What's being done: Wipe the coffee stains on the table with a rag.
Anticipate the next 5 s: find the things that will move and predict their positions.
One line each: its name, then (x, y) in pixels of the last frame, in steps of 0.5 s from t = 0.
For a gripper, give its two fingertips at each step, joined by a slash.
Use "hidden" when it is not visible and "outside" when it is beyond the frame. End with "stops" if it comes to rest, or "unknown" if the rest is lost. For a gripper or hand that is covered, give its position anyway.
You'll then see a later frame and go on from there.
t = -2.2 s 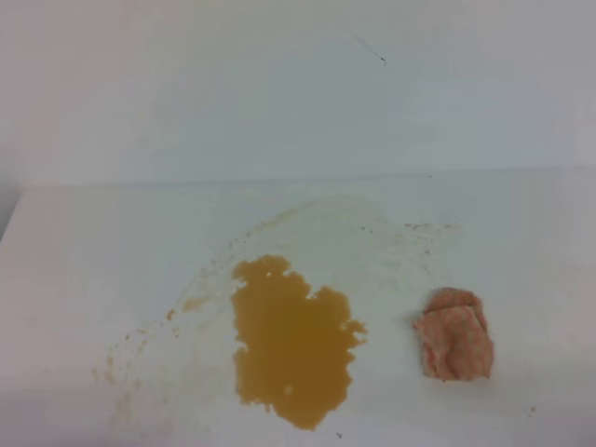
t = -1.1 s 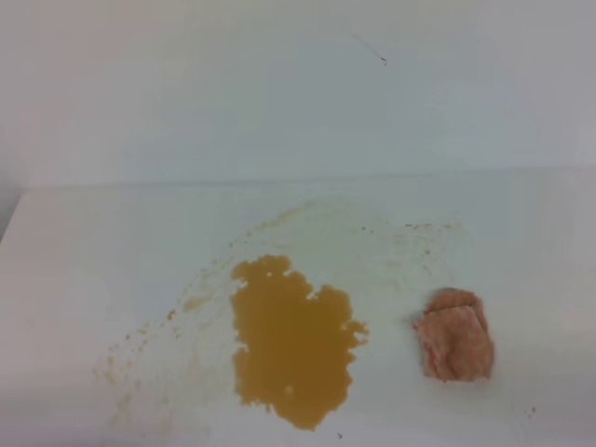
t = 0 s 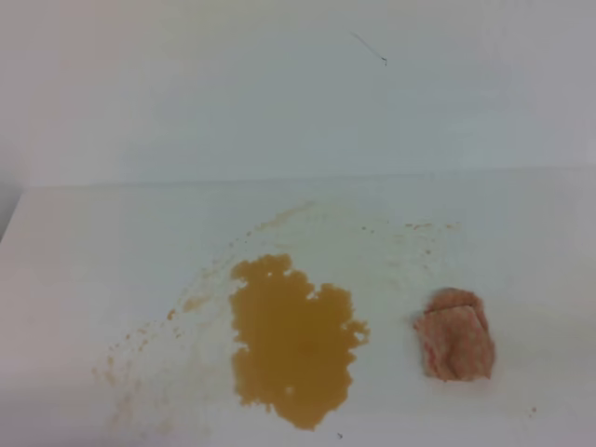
pink rag: (454, 337) (454, 337) (454, 337) (454, 337) (454, 337) (457, 338) (379, 361) (273, 392) (251, 381) (302, 333) (298, 366)
robot's right gripper: outside outside outside (531, 260)/(559, 246) (436, 317)/(487, 283) (442, 345)/(482, 319) (440, 311)/(446, 306) (282, 320)/(285, 313) (241, 400)/(244, 393) (300, 340)/(303, 334) (304, 289)/(307, 284)

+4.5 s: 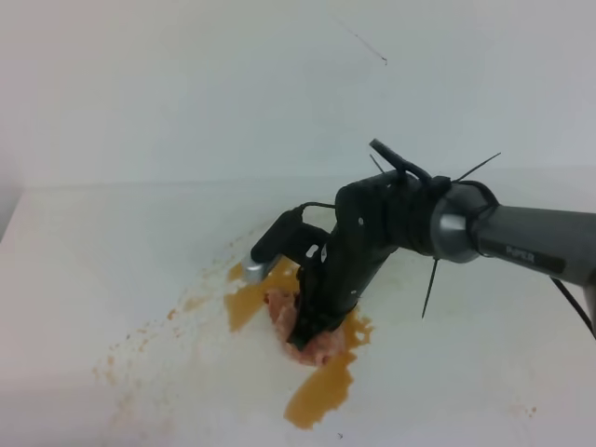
pink rag: (305, 330) (297, 369) (289, 408) (309, 410) (361, 325) (361, 263) (338, 276) (305, 290) (248, 291) (220, 280) (239, 308)
robot's right gripper: (303, 337)/(306, 331) (303, 287)/(306, 280) (285, 368)/(287, 361) (306, 424)/(308, 416) (366, 338)/(369, 333) (377, 255)/(381, 250) (381, 283)/(385, 280) (312, 294)/(316, 290) (264, 271)/(268, 268) (222, 276)/(225, 272) (252, 302)/(256, 298)

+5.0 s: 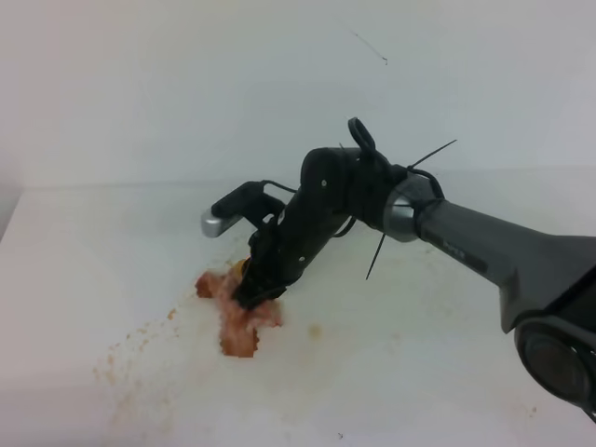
pink rag: (239, 308) (274, 284) (262, 301) (220, 345) (301, 302) (308, 259) (288, 247) (239, 282) (240, 328) (261, 312) (333, 305)
robot's right gripper: (252, 302)/(256, 298) (302, 261)/(305, 257) (220, 272)/(223, 268) (233, 329)/(236, 325) (315, 289)/(319, 285) (331, 229)/(335, 227) (306, 234)/(310, 232) (232, 281)/(236, 278) (196, 364)/(200, 359) (257, 285)/(260, 280) (370, 250)/(375, 246)

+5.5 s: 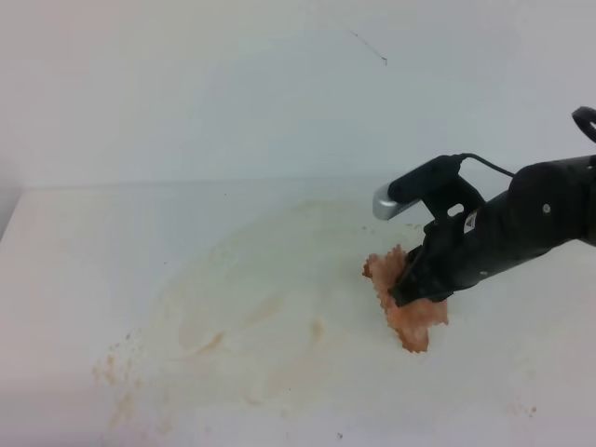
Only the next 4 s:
pink rag: (405, 298) (402, 326) stops
robot's right gripper: (402, 274)/(423, 258) (418, 218)/(445, 194) (524, 129)/(525, 128) outside outside outside outside stops

